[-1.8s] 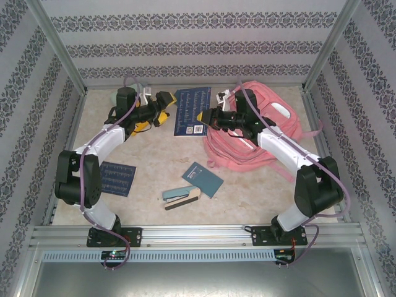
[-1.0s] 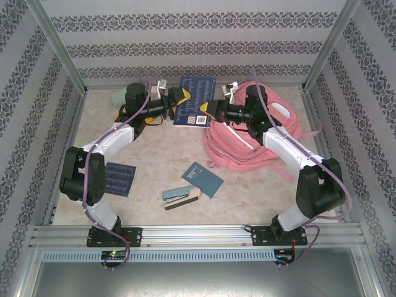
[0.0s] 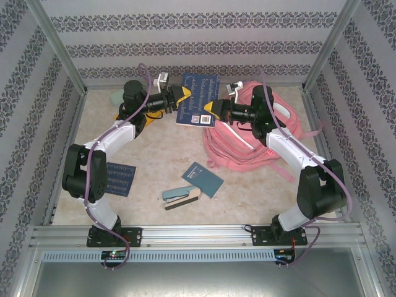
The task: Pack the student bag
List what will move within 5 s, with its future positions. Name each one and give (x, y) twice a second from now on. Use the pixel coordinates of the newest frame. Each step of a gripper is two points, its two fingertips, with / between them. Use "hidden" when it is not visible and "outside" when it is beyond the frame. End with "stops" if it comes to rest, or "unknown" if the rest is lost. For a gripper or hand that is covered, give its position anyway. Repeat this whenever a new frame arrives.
thick navy blue book: (198, 100) (199, 103) (194, 102) (189, 101) (183, 104) (179, 105) (179, 106) (195, 120) (220, 114) hidden hidden
pink backpack: (252, 127) (252, 127) (252, 127) (252, 127) (252, 127) (252, 127) (247, 124) (238, 121) (228, 119) (226, 118) (230, 119)
robot's left gripper: (190, 97)/(190, 93) (191, 99)/(191, 98) (184, 96)/(185, 95) (180, 98)/(180, 97) (174, 101)/(174, 100) (170, 102)/(171, 101) (170, 103)/(171, 102) (187, 116)/(188, 115) (213, 110)/(214, 109) (240, 121)/(241, 120) (225, 130)/(239, 122)
robot's right gripper: (206, 108)/(206, 109) (211, 109)/(214, 113) (229, 127)/(239, 129) (233, 142)/(243, 140) (229, 144)/(238, 141) (231, 144)/(231, 144) (230, 121)/(230, 121) (234, 95)/(234, 95) (231, 88)/(231, 89) (234, 86)/(234, 86) (242, 91)/(242, 91)

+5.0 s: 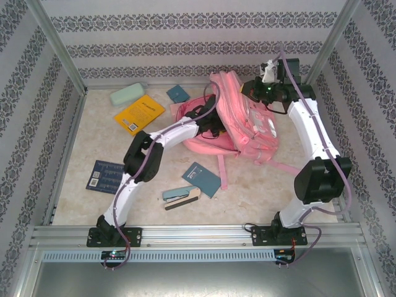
yellow book: (140, 114) (140, 114) (140, 114) (140, 115) (147, 122) (155, 132) (161, 139) (162, 139) (167, 140) stops
pink backpack: (230, 119) (241, 126) (245, 131) (246, 132) (248, 131) (249, 131) stops
robot's left gripper: (225, 130)/(240, 122) (190, 116)/(204, 108) (140, 115)/(153, 107) (136, 116)/(147, 108) (141, 127)/(149, 118) (163, 142)/(169, 131) (149, 134)/(158, 124) (144, 149)/(153, 140) (153, 155)/(162, 148) (151, 151)/(159, 146) (153, 151)/(159, 147)
robot's right gripper: (241, 91)/(242, 91) (245, 106)/(245, 106) (239, 115)/(239, 116) (231, 125)/(231, 125) (232, 124)/(233, 124) (229, 122)/(237, 124) (209, 122)/(218, 123) (184, 142)/(194, 142) (184, 144)/(194, 144) (181, 138)/(190, 138) (178, 141)/(186, 142)

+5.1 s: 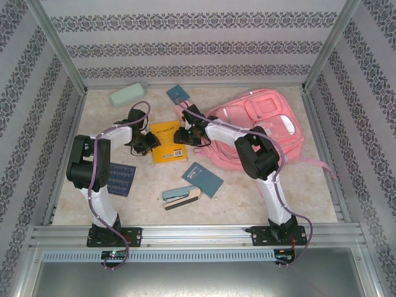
robot's left gripper: (152, 151)/(158, 147) (150, 151)/(156, 147) (150, 150)/(155, 147) (147, 150)/(154, 146) (152, 139)/(162, 130) (153, 135)/(163, 125) (150, 142)/(158, 137) (150, 149)/(155, 146) (150, 148)/(154, 145) (147, 146)/(151, 144) (151, 147)/(155, 145)
robot's right gripper: (176, 142)/(183, 143) (175, 141)/(180, 144) (174, 141)/(179, 143) (177, 141)/(177, 142) (176, 127)/(176, 127) (182, 126)/(182, 126) (177, 137)/(184, 138) (178, 142)/(187, 143) (173, 143)/(180, 145) (169, 140)/(175, 144) (161, 145)/(165, 148)

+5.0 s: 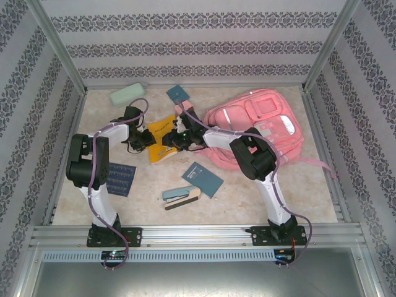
yellow book: (165, 138) (172, 131) (184, 116) (186, 108) (187, 103) (188, 102) (188, 105) (185, 112) (183, 116) (186, 117) (190, 118)
pink backpack: (252, 130) (251, 131) (251, 131) (251, 131) (251, 131) (251, 131) (251, 131) (251, 131) (251, 131) (248, 128) (243, 126)
robot's left gripper: (151, 147)/(155, 145) (156, 143)/(165, 136) (164, 124)/(174, 110) (174, 118)/(179, 103) (180, 113)/(183, 100) (181, 115)/(184, 101) (182, 106)/(182, 104) (179, 112)/(179, 109) (177, 115)/(178, 113) (176, 117)/(177, 115) (180, 117)/(181, 115)
robot's right gripper: (161, 145)/(165, 147) (172, 139)/(174, 141) (184, 126)/(186, 127) (186, 119)/(187, 121) (186, 112)/(187, 114) (188, 110)/(188, 111) (189, 114)/(190, 116) (220, 123)/(228, 126) (216, 137)/(227, 135) (225, 137)/(226, 136) (231, 110)/(232, 110)

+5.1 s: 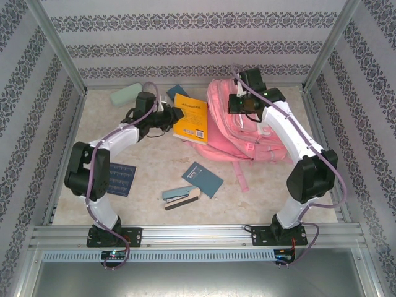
yellow book: (191, 118) (213, 121) (223, 121) (226, 122) (230, 123) (234, 124) hidden hidden hidden hidden hidden
thin navy blue book: (111, 178) (111, 178) (111, 178) (111, 178) (111, 178) (111, 178) (111, 178) (112, 177) (115, 174) (117, 172) (135, 162)
pink backpack: (243, 125) (234, 119) (231, 118) (230, 118) (228, 117) (226, 116) (238, 123) (246, 127) (249, 129) (252, 130) (254, 131)
robot's left gripper: (184, 118)/(186, 116) (208, 119)/(209, 117) (216, 121)/(218, 119) (219, 108)/(220, 106) (233, 126)/(235, 125) (227, 130)/(241, 124) (202, 117)/(217, 112) (157, 129)/(171, 121) (119, 147)/(129, 138) (113, 170)/(121, 161) (145, 151)/(152, 145)
robot's right gripper: (232, 106)/(232, 106) (236, 95)/(236, 96) (235, 93)/(235, 94) (236, 93)/(236, 93) (233, 91)/(234, 91) (238, 89)/(238, 89) (242, 97)/(242, 97) (242, 112)/(242, 112) (235, 125)/(243, 128) (230, 127)/(248, 133) (224, 129)/(242, 134)

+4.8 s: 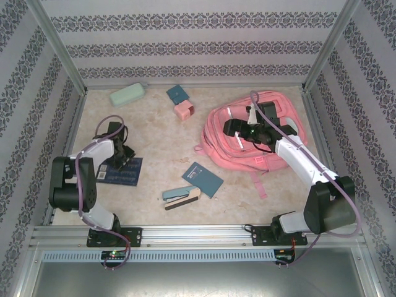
thin navy blue book: (119, 170) (159, 149) (158, 149) (157, 152) (164, 152) (171, 152) (171, 152) (172, 152) (172, 147) (175, 142) (182, 128)
robot's left gripper: (124, 167)/(130, 159) (166, 146)/(174, 141) (152, 120)/(155, 117) (153, 133)/(155, 132) (143, 155)/(144, 153) (147, 149)/(151, 146) (152, 154)/(159, 150) (156, 157)/(160, 156) (157, 157)/(160, 155) (161, 157)/(164, 155) (161, 139)/(170, 128)
robot's right gripper: (226, 128)/(244, 134) (213, 130)/(231, 133) (182, 147)/(185, 147) (167, 165)/(168, 164) (186, 141)/(187, 141) (184, 145)/(192, 147) (179, 152)/(188, 154) (180, 153)/(188, 155) (180, 148)/(184, 151) (172, 146)/(174, 147) (187, 124)/(188, 125)

